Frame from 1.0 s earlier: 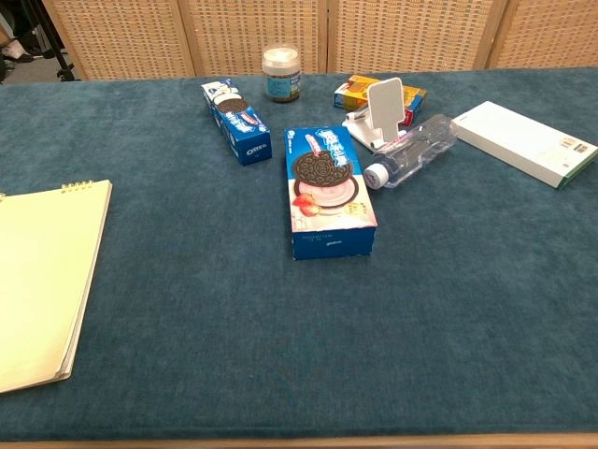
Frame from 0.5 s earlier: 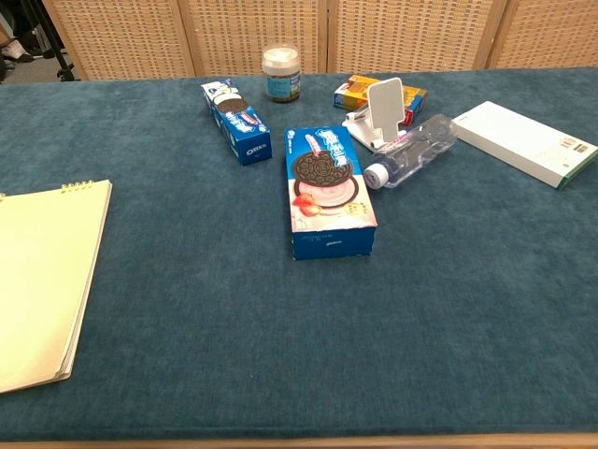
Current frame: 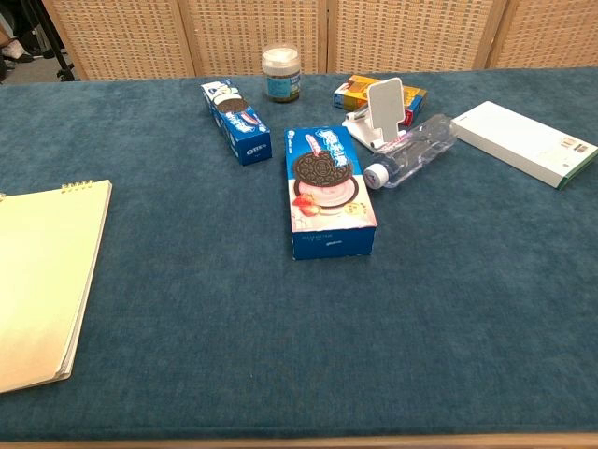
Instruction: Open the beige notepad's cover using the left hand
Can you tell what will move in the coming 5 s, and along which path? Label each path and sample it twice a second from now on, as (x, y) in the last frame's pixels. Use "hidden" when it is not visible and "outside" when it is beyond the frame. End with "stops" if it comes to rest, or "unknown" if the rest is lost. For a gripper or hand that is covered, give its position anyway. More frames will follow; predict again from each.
beige spiral notepad: (43, 280) (43, 280) (43, 279) (45, 275) (47, 271) (46, 273) (45, 280) (42, 314) (40, 338) (40, 337) (37, 283)

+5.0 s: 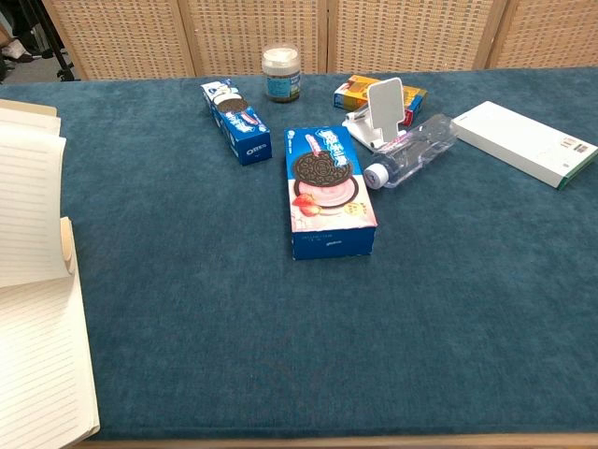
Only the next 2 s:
beige spiral notepad: (37, 283) (36, 268) (35, 262) (39, 282) (39, 281)

